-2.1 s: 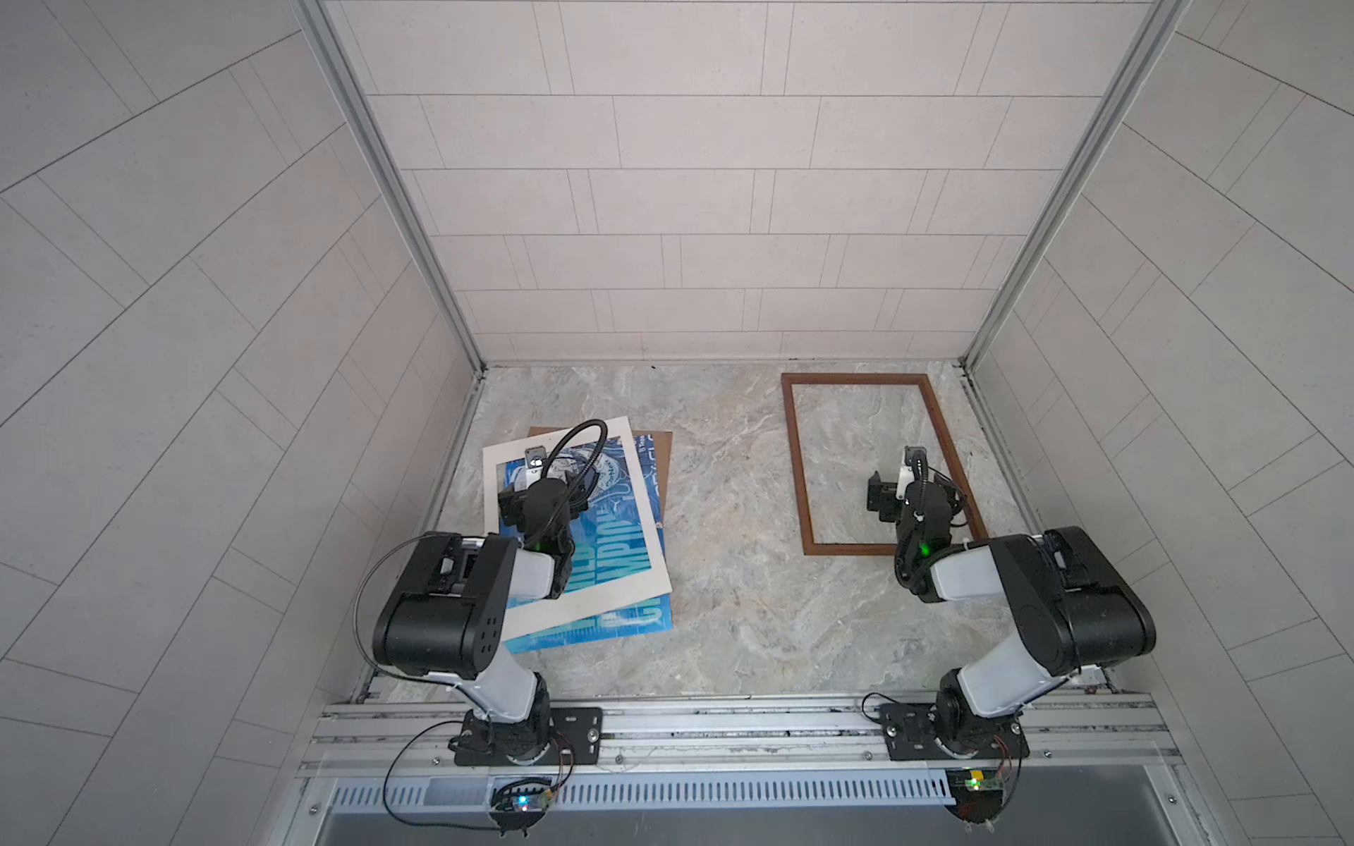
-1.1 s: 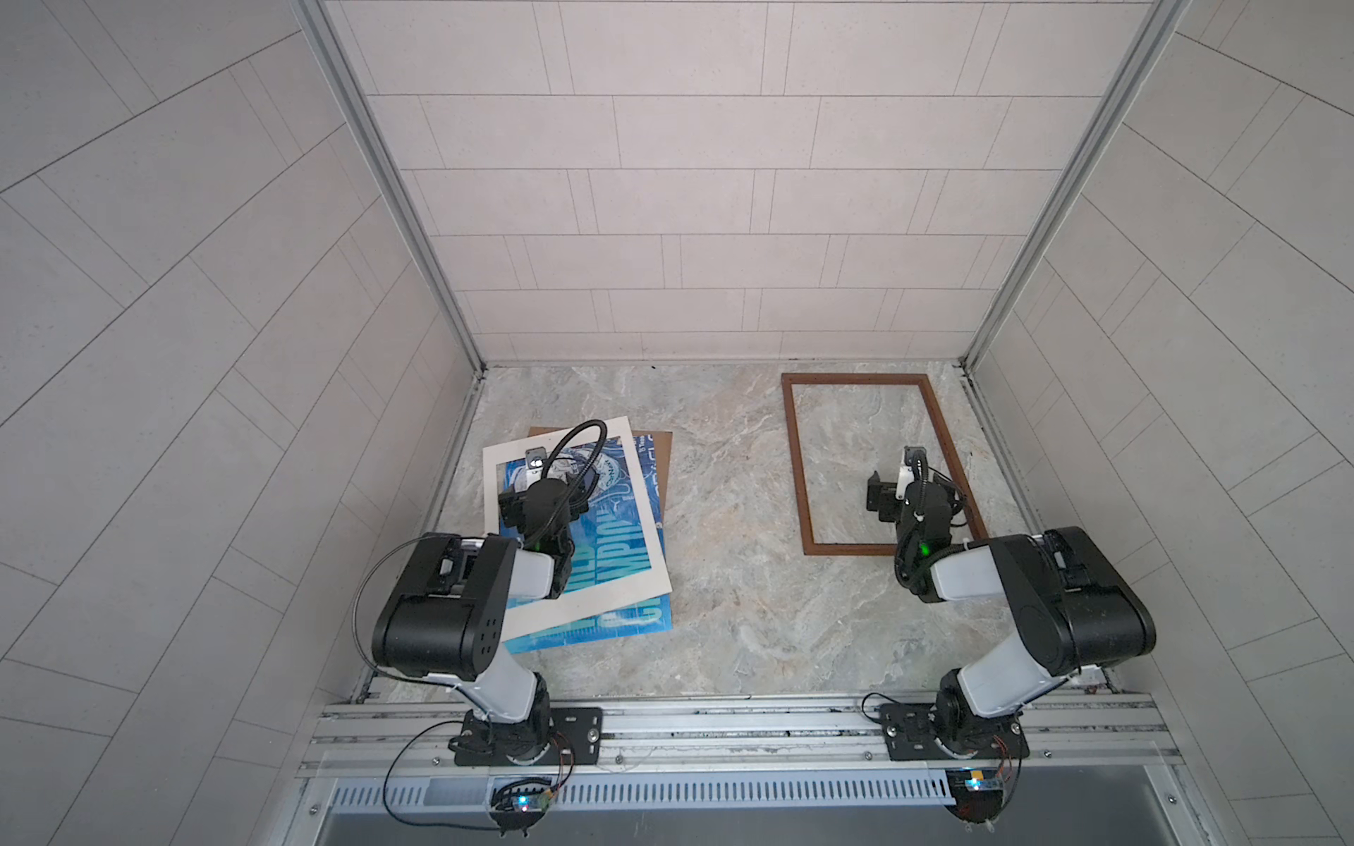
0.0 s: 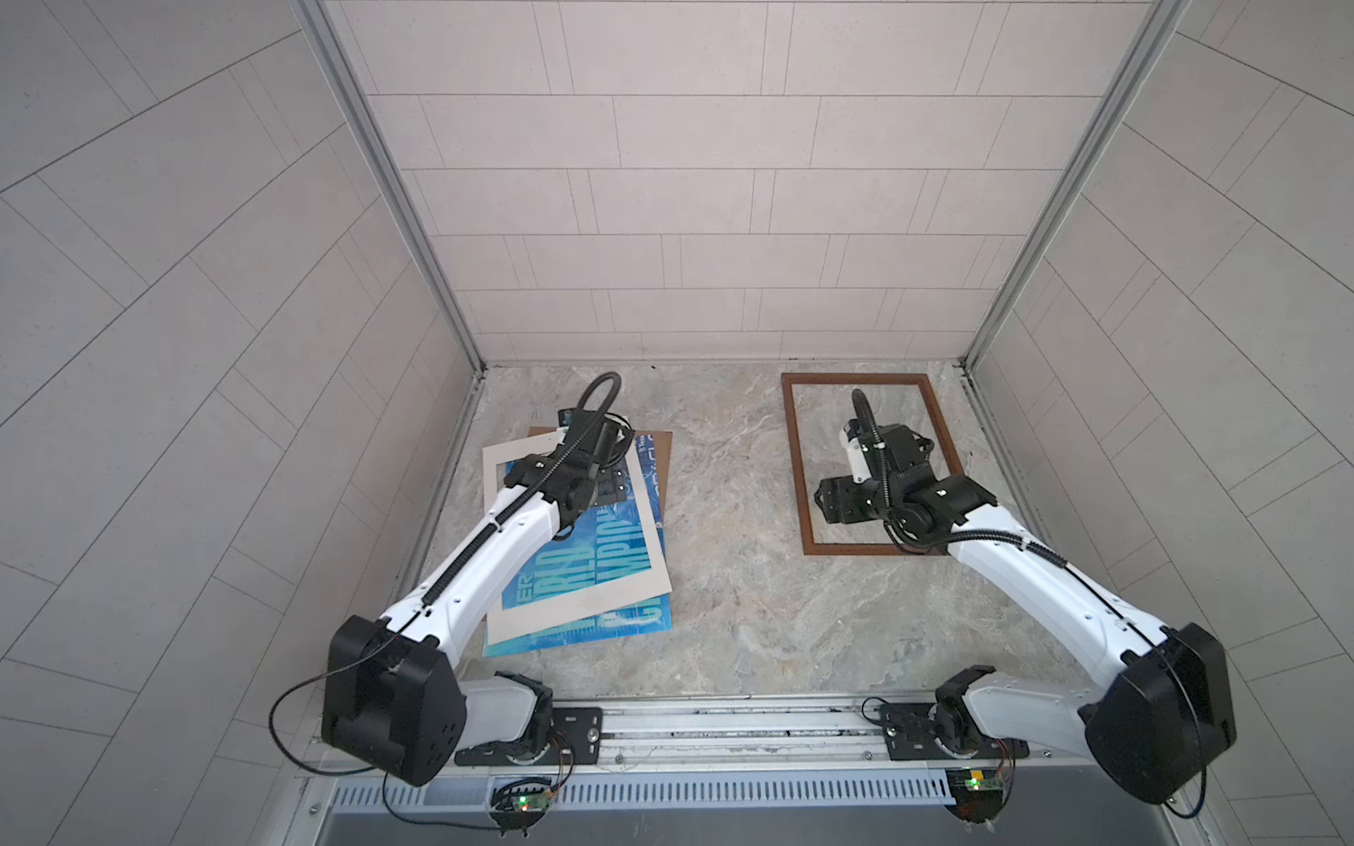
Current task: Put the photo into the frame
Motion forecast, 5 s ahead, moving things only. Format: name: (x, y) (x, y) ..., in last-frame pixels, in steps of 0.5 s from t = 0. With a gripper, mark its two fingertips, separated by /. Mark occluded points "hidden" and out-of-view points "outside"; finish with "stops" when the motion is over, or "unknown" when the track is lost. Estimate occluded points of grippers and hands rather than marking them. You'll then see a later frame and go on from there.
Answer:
brown wooden picture frame: (874, 459) (874, 459) (874, 459) (861, 456) (839, 486) (819, 528) (809, 533) stops
left gripper: (616, 499)/(618, 474) (637, 535)/(637, 510) (648, 549)/(647, 524) (646, 547)/(644, 521) (640, 552)/(637, 527) (635, 561)/(633, 536) (637, 565)/(633, 539) (637, 566)/(634, 540) (635, 570)/(631, 545) (632, 577)/(628, 552) (629, 579)/(625, 556)
right gripper: (825, 518)/(819, 491) (805, 523)/(801, 494) (798, 520)/(791, 493) (798, 523)/(791, 499) (776, 558)/(771, 536) (742, 603)/(740, 582) (722, 604)/(720, 583) (712, 611)/(712, 588) (692, 603)/(696, 577) (665, 585)/(674, 558) (658, 580)/(669, 557)

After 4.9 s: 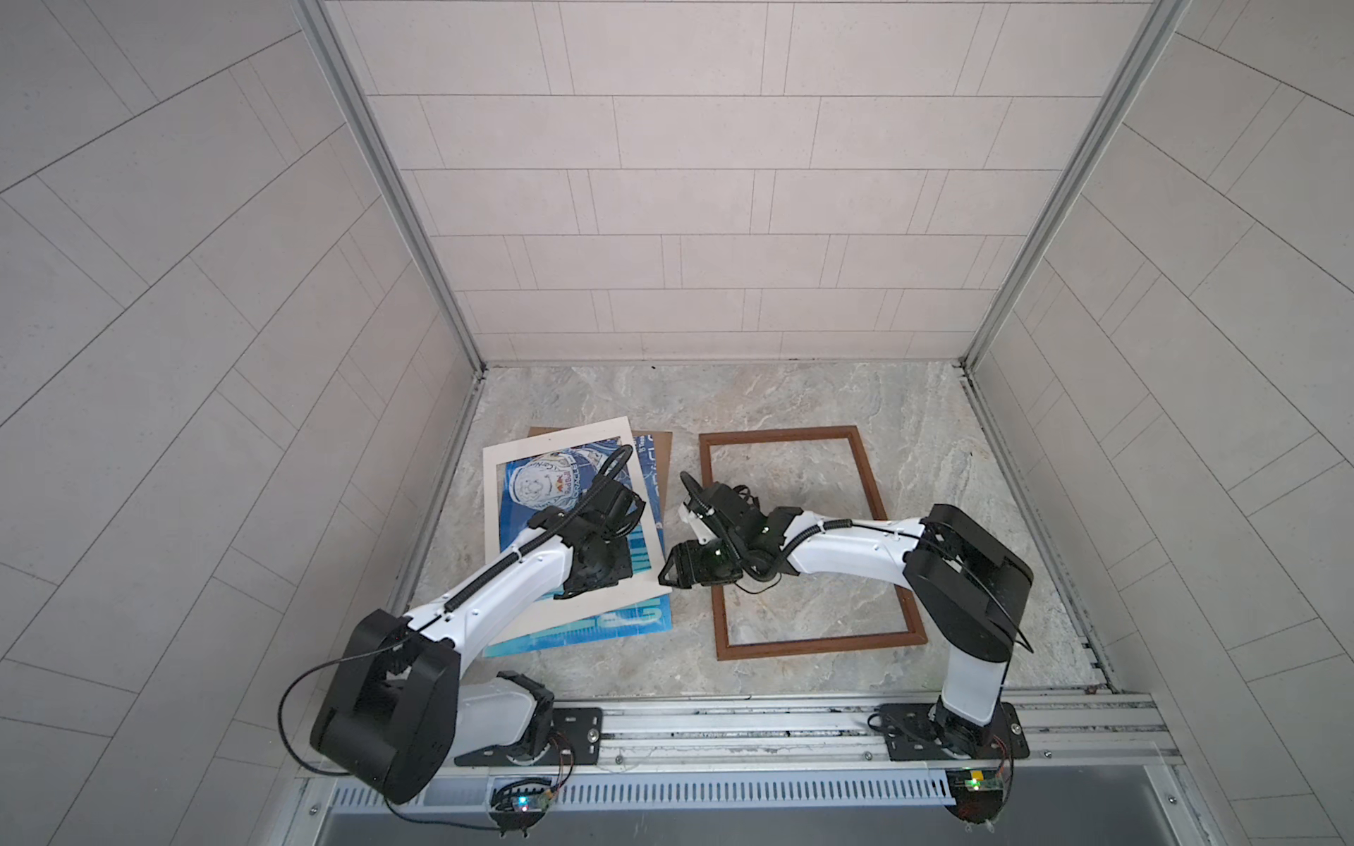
clear plastic sheet: (575, 529) (575, 529) (575, 529) (575, 529) (575, 529) (678, 511) (770, 531) (745, 518) (715, 512) stops
left gripper: (628, 577)/(624, 554) (633, 584)/(628, 563) (637, 577)/(633, 556) (637, 573)/(633, 552) (633, 577)/(626, 556) (628, 547)/(623, 523) (662, 567)/(654, 541) (673, 613)/(660, 590) (679, 645)/(662, 620) (696, 622)/(675, 596) (698, 607)/(676, 586)
right gripper: (660, 582)/(671, 558) (650, 573)/(662, 552) (645, 556)/(660, 539) (639, 560)/(654, 544) (641, 563)/(645, 556) (753, 531)/(756, 525) (844, 565)/(846, 558) (821, 544)/(823, 537) (787, 541)/(789, 535) (791, 550)/(793, 544) (790, 553)/(792, 546)

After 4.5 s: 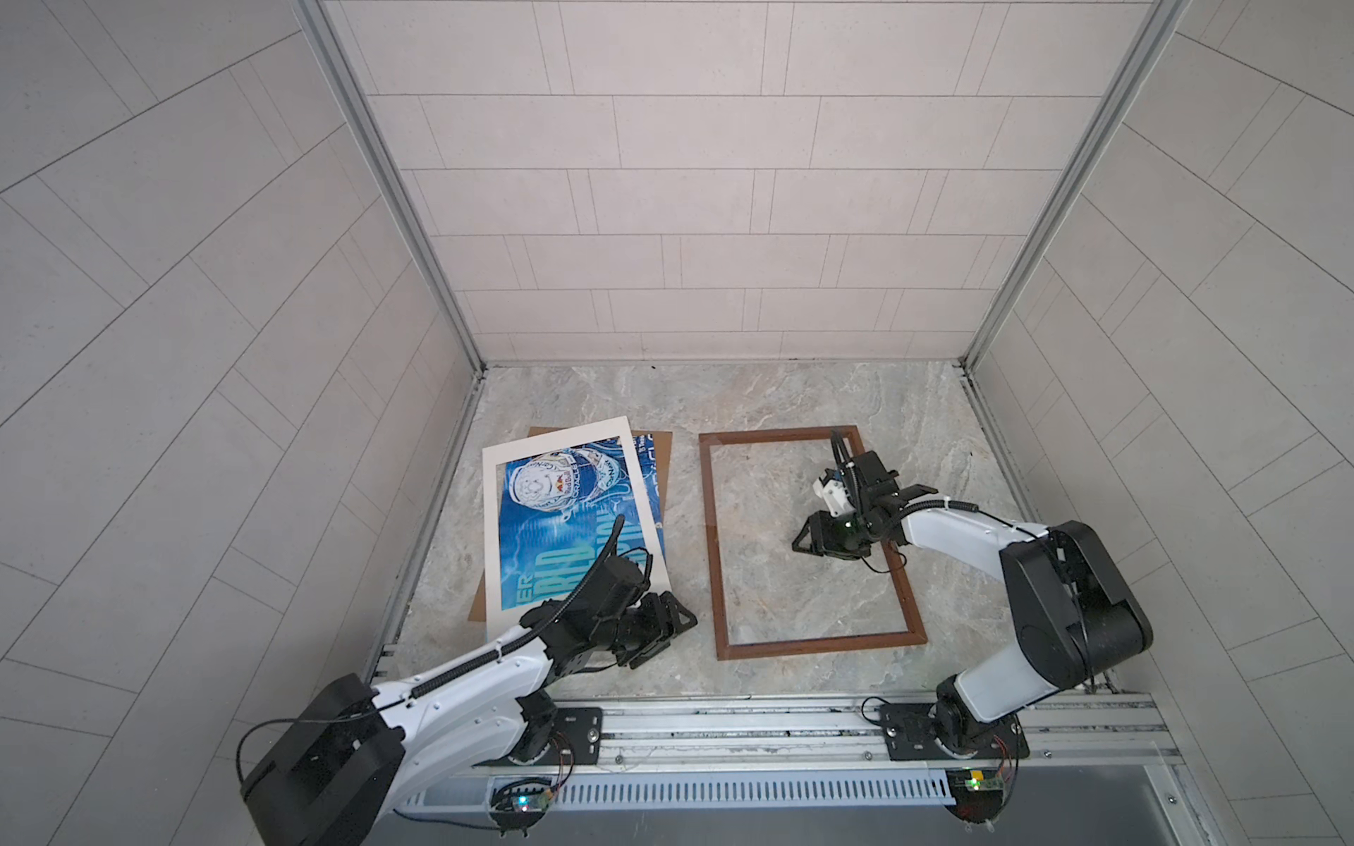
brown wooden picture frame: (800, 535) (800, 535) (800, 535) (800, 535) (800, 535) (800, 535) (800, 535) (783, 534) (770, 534) stops
clear plastic sheet: (715, 516) (714, 517) (713, 518) (714, 521) (717, 522) (708, 517) (690, 510) (675, 501) (681, 455) (716, 437) (770, 497)
left gripper: (696, 622)/(675, 596) (698, 607)/(676, 586) (700, 593)/(677, 575) (694, 577)/(679, 567) (685, 567)/(679, 560) (677, 543)/(673, 538) (673, 483)/(670, 477) (655, 448)/(653, 442) (674, 415)/(672, 409) (716, 412)/(714, 405) (749, 467)/(747, 461)
right gripper: (791, 550)/(793, 544) (790, 553)/(792, 546) (789, 556)/(791, 549) (791, 565)/(793, 558) (795, 575)/(798, 569) (810, 556)/(815, 544) (845, 538)/(854, 520) (845, 532)/(857, 514) (848, 529)/(863, 513) (878, 529)/(897, 528) (920, 539)/(946, 573)

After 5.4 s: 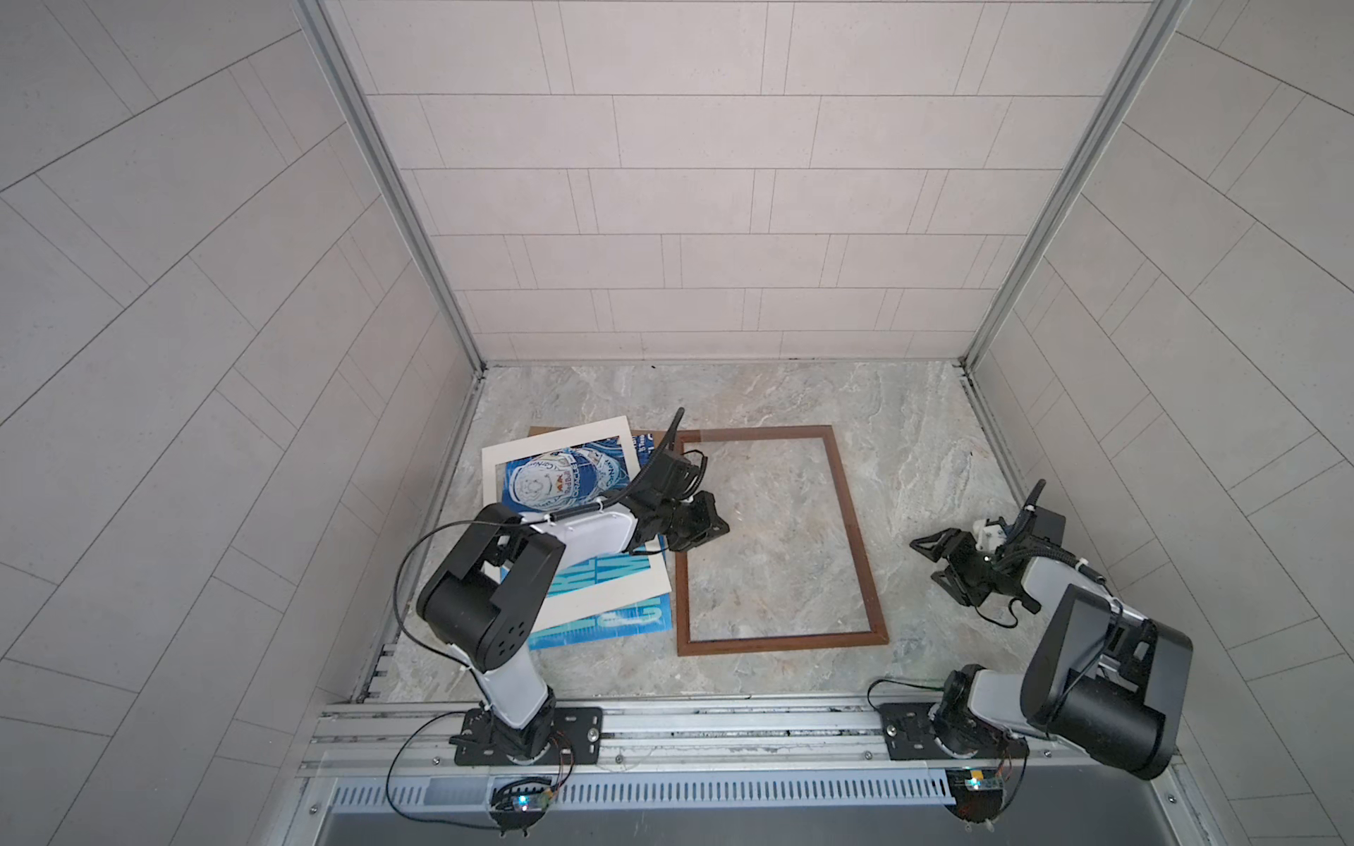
clear plastic sheet: (770, 527) (770, 527) (764, 529) (762, 532) (762, 533) (762, 533) (793, 493) (825, 453) (839, 453) (811, 491) (783, 529)
left gripper: (730, 531)/(728, 525) (730, 527)/(728, 520) (719, 529)/(717, 522) (715, 538)/(713, 531) (713, 541)/(711, 534) (713, 539)/(711, 533) (762, 463)/(760, 457) (811, 387)/(809, 381) (820, 413)/(818, 407) (781, 473)/(779, 467) (743, 533)/(741, 527)
right gripper: (910, 544)/(933, 575) (870, 550)/(893, 571) (863, 554)/(882, 573) (863, 553)/(881, 572) (862, 551)/(879, 570) (861, 550)/(878, 569) (879, 548)/(897, 570) (897, 546)/(916, 571) (915, 546)/(932, 572) (901, 548)/(919, 574) (886, 550)/(905, 575)

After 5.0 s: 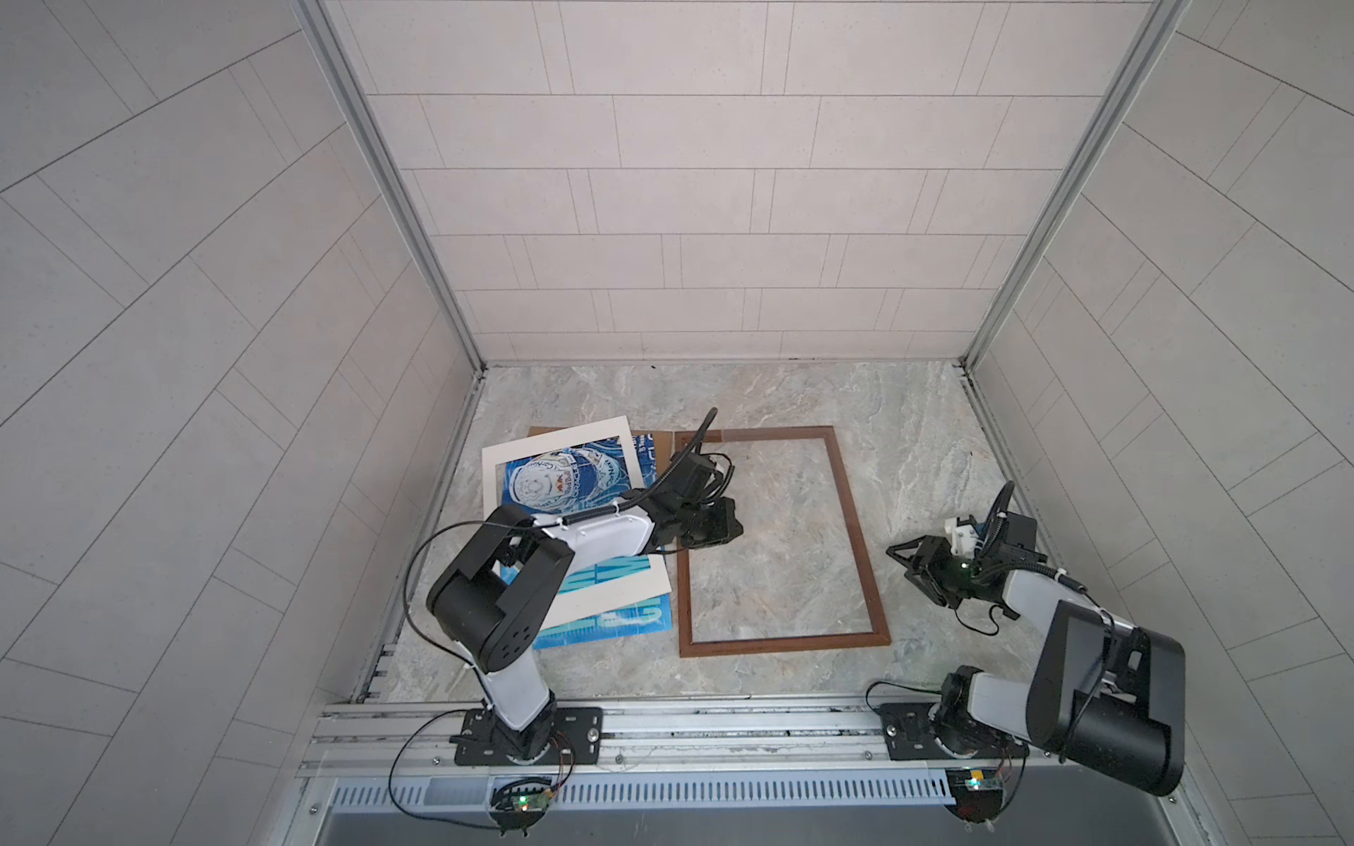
left gripper: (743, 533)/(741, 527) (730, 537)/(728, 531) (724, 539)/(721, 533) (720, 542)/(718, 536) (715, 544)/(713, 537) (713, 544)/(711, 537) (713, 546)/(711, 539) (719, 529)/(717, 523) (725, 512)/(723, 506) (731, 497)/(729, 491) (735, 484)/(733, 479)
right gripper: (886, 550)/(905, 575) (876, 548)/(895, 571) (872, 546)/(891, 569) (867, 544)/(886, 566) (863, 541)/(882, 565) stops

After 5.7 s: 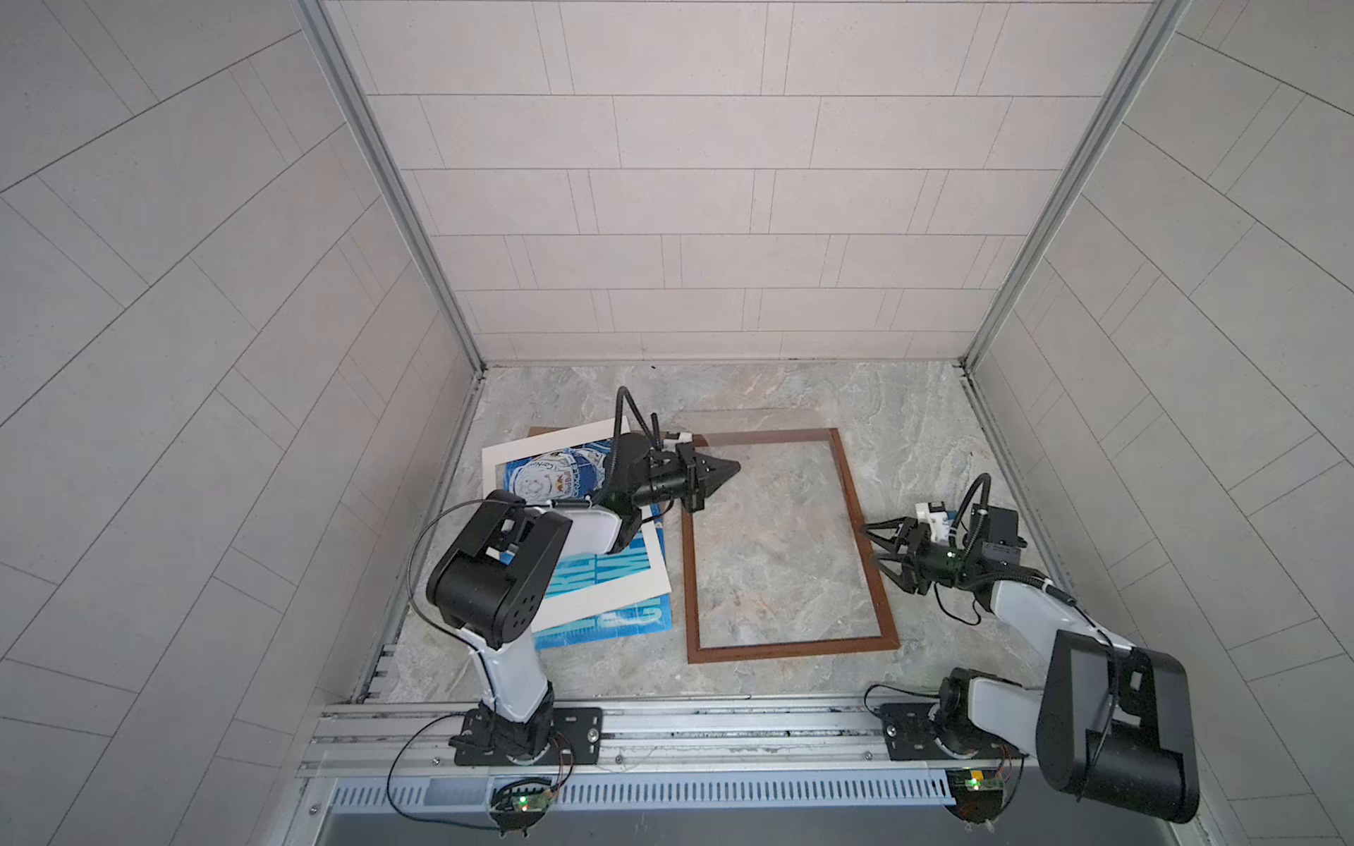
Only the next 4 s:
clear plastic sheet: (776, 510) (806, 441) (802, 500) (796, 517) (789, 525) (784, 529) stops
left gripper: (741, 467)/(738, 463) (787, 390)/(785, 383) (775, 472)/(773, 466) (762, 503)/(759, 497) (748, 522)/(746, 516) (739, 534)/(737, 527) (735, 535)/(733, 529) (731, 537)/(729, 531) (726, 541)/(724, 536)
right gripper: (863, 527)/(878, 563) (904, 518)/(918, 553) (921, 536)/(932, 575) (909, 546)/(920, 580) (890, 555)/(902, 581) (876, 562)/(888, 581) (872, 567)/(880, 580) (868, 572)/(873, 580) (865, 577)/(870, 581)

